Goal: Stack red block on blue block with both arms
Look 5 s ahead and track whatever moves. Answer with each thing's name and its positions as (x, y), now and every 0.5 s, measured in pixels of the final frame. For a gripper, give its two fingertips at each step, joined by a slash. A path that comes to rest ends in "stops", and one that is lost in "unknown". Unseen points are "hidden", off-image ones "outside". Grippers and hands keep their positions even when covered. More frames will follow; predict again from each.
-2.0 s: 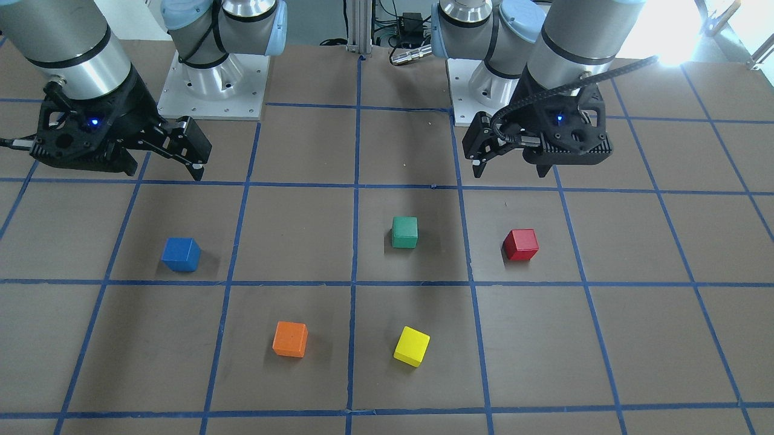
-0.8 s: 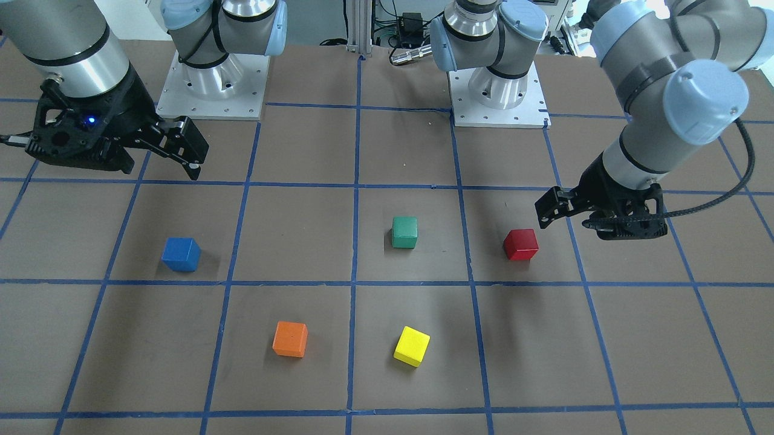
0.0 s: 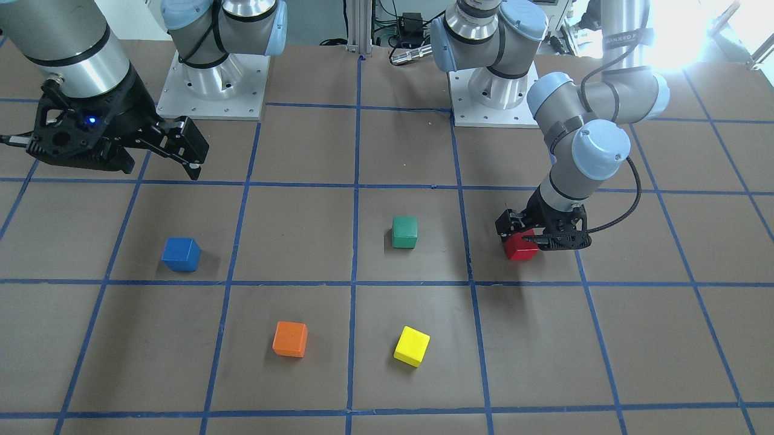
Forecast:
red block: (521, 244) (512, 247) (503, 249) (473, 251) (393, 249) (347, 248) stops
robot's left gripper: (542, 237)/(503, 239) (536, 243)/(508, 244) (543, 249)/(518, 249) (477, 246)/(449, 245) (385, 248)/(358, 247) (364, 250)/(339, 248) (376, 242)/(332, 238) (445, 242)/(392, 239) (536, 225)/(480, 222) (569, 200)/(512, 192) (572, 191)/(518, 183)
robot's right gripper: (195, 175)/(134, 169) (196, 175)/(134, 169) (196, 175)/(135, 169) (196, 175)/(135, 169) (197, 174)/(136, 169) (197, 174)/(136, 168) (197, 175)/(136, 169) (217, 181)/(161, 172) (297, 216)/(251, 202) (353, 238)/(312, 221) (369, 250)/(332, 232)

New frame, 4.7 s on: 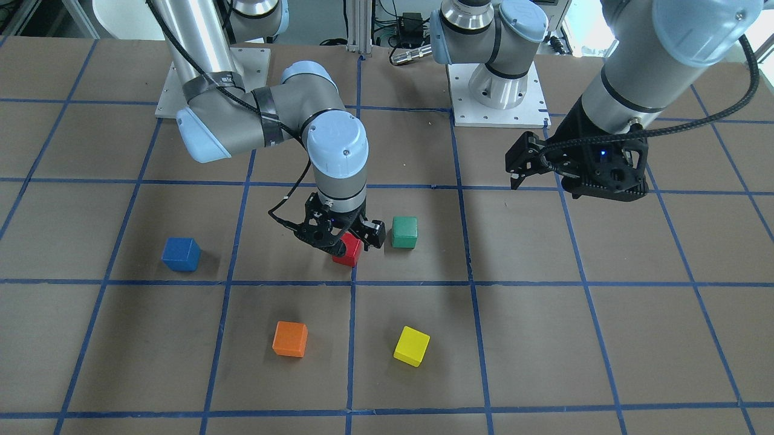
red block: (346, 249) (346, 249) (335, 247) (321, 245) (245, 240) (169, 235) (164, 236) (170, 237) stops
robot's right gripper: (366, 246)/(327, 228) (369, 252)/(332, 233) (360, 251)/(338, 238) (336, 243)/(313, 232) (242, 220)/(214, 212) (181, 229)/(152, 223) (179, 235)/(152, 229) (186, 234)/(159, 228) (186, 237)/(159, 232) (187, 239)/(161, 234) (193, 240)/(148, 232)

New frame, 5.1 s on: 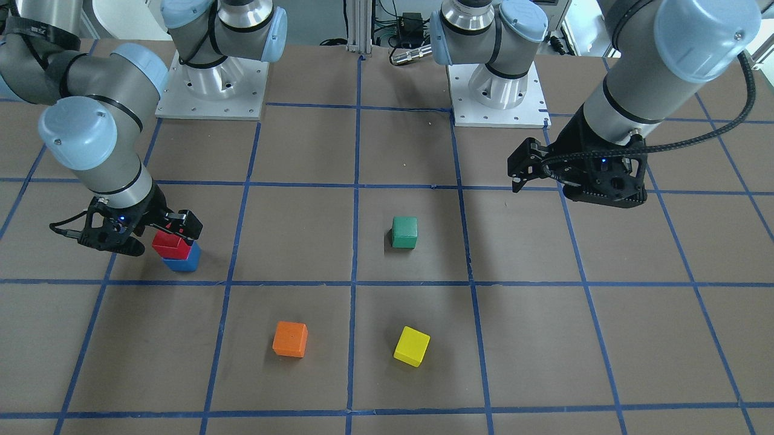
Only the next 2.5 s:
robot's left gripper: (570, 196)/(516, 188) (570, 196)/(516, 188) (570, 193)/(516, 186) (580, 191)/(523, 184) (579, 181)/(519, 175) (574, 179)/(515, 172)
robot's right gripper: (190, 242)/(144, 233) (163, 238)/(107, 229) (218, 194)/(159, 184) (230, 191)/(172, 180) (221, 194)/(163, 182) (224, 194)/(167, 182)

